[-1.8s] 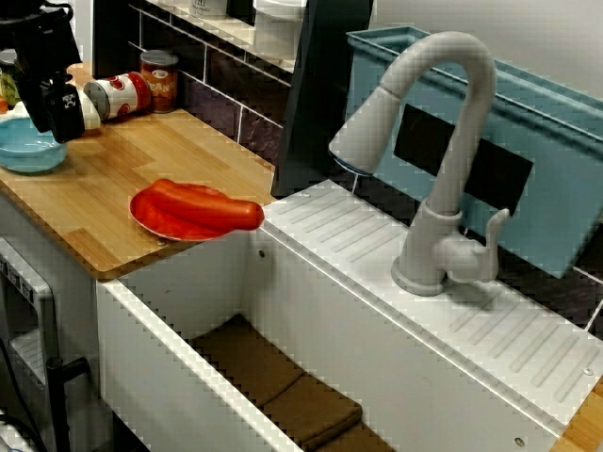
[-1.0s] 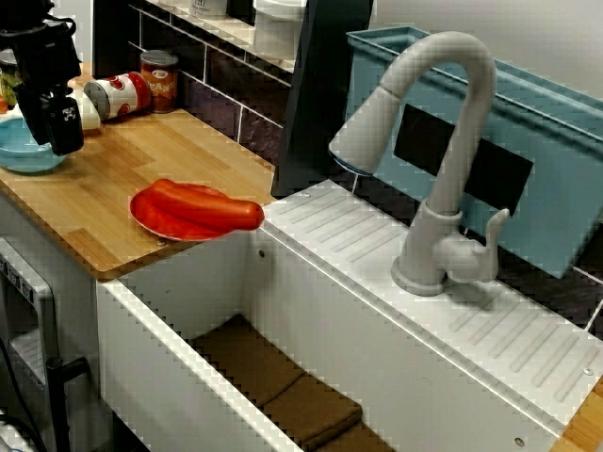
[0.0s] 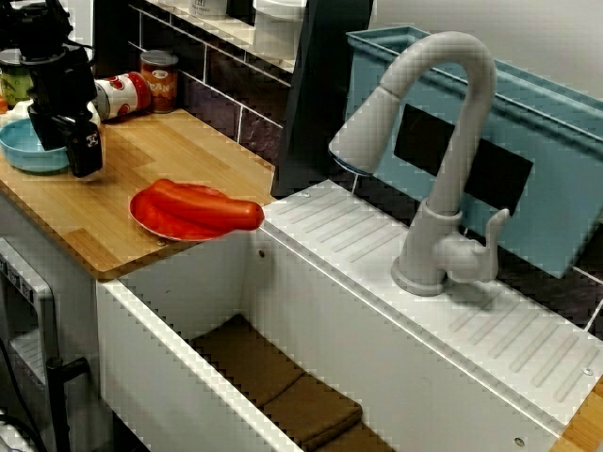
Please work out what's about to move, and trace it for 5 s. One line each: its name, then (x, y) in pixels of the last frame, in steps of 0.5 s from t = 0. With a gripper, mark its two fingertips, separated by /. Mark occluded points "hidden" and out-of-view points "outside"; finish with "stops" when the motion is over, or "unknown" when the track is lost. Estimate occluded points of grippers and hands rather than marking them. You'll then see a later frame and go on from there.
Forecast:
light blue bowl: (37, 147) (73, 134) (110, 121) (121, 117) (127, 118) (129, 119) (129, 119) (127, 119) (120, 121) (117, 123) (115, 125)
red and white can: (118, 96) (114, 93) (109, 89) (89, 75) (86, 73) (92, 77) (97, 80) stops
black robot gripper: (56, 148)/(89, 172) (88, 134)/(113, 157) (120, 121)/(138, 141) (127, 117)/(146, 137) (132, 127)/(157, 146) (135, 131)/(163, 150) (135, 131)/(164, 151) (133, 131)/(160, 151) (125, 133)/(153, 152) (121, 130)/(148, 148) (116, 127)/(144, 144)

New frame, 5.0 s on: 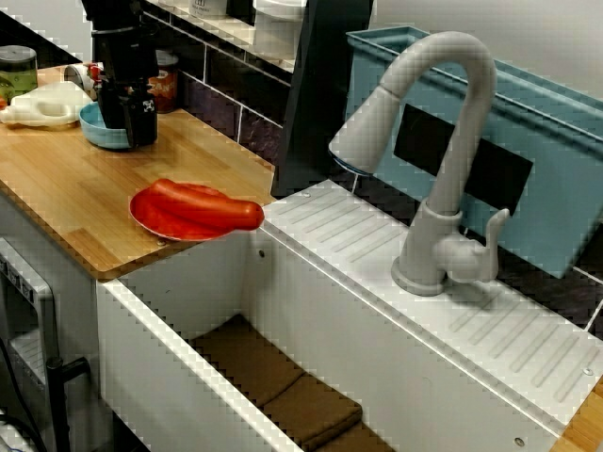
light blue bowl: (115, 125) (124, 129) (134, 138) (143, 152) (148, 155) (150, 162) (154, 174) (158, 181) (157, 181) stops
red plate: (184, 213) (184, 213) (185, 214) (189, 217) (192, 220) (195, 221) (193, 233) (191, 242) (196, 262) (203, 284) (210, 307)
red toy sausage: (206, 205) (206, 205) (208, 207) (211, 210) (213, 212) (215, 218) (255, 336) (248, 370) (246, 368) (254, 376) (262, 385)
black robot gripper: (116, 127)/(144, 144) (129, 132)/(153, 145) (140, 143)/(161, 158) (149, 160)/(168, 184) (153, 169)/(171, 190) (152, 176)/(167, 196) (155, 190)/(166, 209) (160, 194)/(167, 209) (158, 190)/(165, 200) (155, 185)/(162, 193) (151, 180)/(159, 186)

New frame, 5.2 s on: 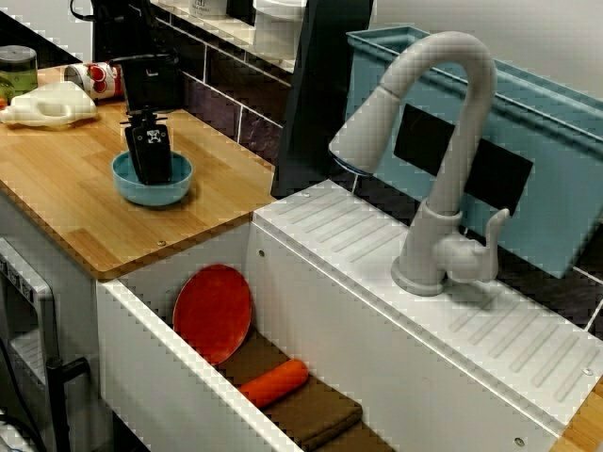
light blue bowl: (153, 177) (153, 177) (153, 177) (153, 177) (153, 177) (153, 177) (153, 177) (153, 177) (156, 180) (164, 187) (172, 193)
black robot gripper: (150, 178)/(158, 183) (149, 167)/(159, 173) (149, 156)/(159, 164) (149, 149)/(159, 158) (151, 156)/(159, 164) (152, 163)/(159, 171) (154, 170)/(159, 178) (160, 175)/(166, 181) (167, 180)/(173, 186) (176, 186)/(181, 193) (184, 193)/(189, 200)

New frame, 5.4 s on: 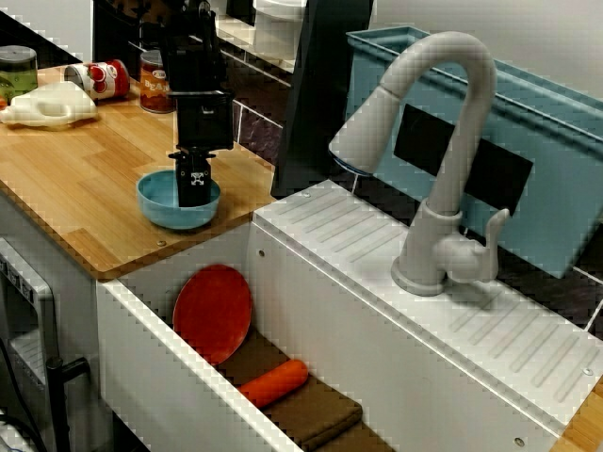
light blue bowl: (178, 199) (179, 210) (181, 216) (182, 221) (185, 222) (182, 225) (185, 220) (189, 215) (187, 200) (176, 168) (160, 125)
black robot gripper: (191, 198)/(195, 205) (193, 210)/(195, 218) (195, 216)/(197, 224) (197, 221)/(199, 230) (197, 222)/(198, 230) (193, 225)/(195, 235) (192, 220)/(193, 230) (189, 209)/(190, 218) (187, 192)/(188, 201) (176, 159)/(177, 167) (159, 116)/(160, 122)

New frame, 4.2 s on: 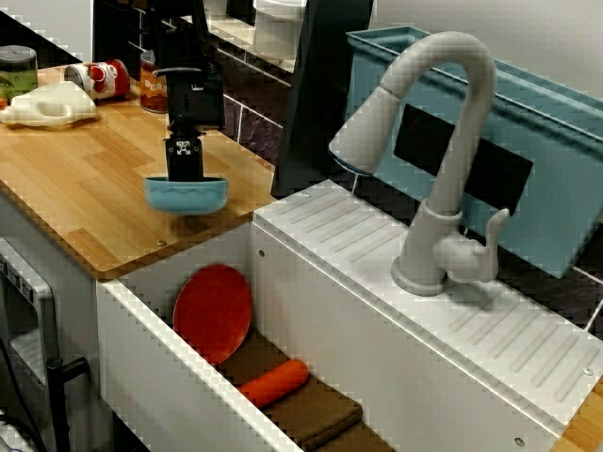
light blue bowl: (186, 193) (170, 151) (149, 117) (125, 105) (118, 126) (118, 146) (118, 161) stops
black robot gripper: (186, 186)/(187, 194) (169, 142)/(170, 149) (148, 110)/(149, 116) (124, 103)/(125, 110) (121, 126)/(114, 133) (123, 146)/(115, 152) (123, 159)/(118, 166) (127, 140)/(121, 145) (116, 122)/(111, 128) (107, 108)/(102, 113) (101, 111)/(97, 115)

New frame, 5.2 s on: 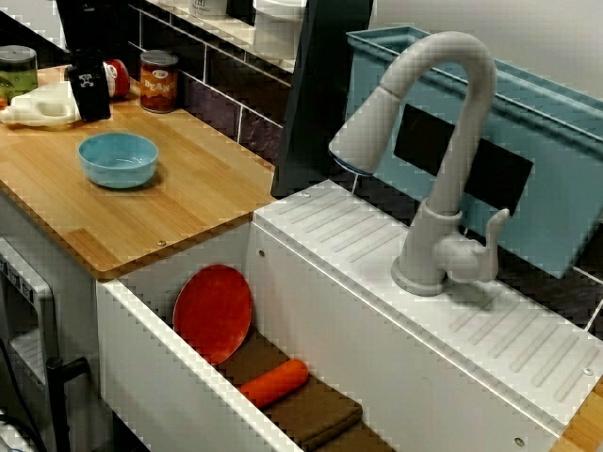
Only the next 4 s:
light blue bowl: (118, 160) (118, 160) (118, 160) (118, 160) (118, 160) (117, 160) (114, 158) (135, 165) (147, 169)
black robot gripper: (98, 115)/(94, 120) (90, 114)/(94, 119) (88, 121)/(104, 130) (88, 127)/(108, 138) (88, 135)/(109, 148) (93, 151)/(109, 159) (97, 154)/(108, 157) (119, 162)/(130, 164) (132, 166)/(143, 169)

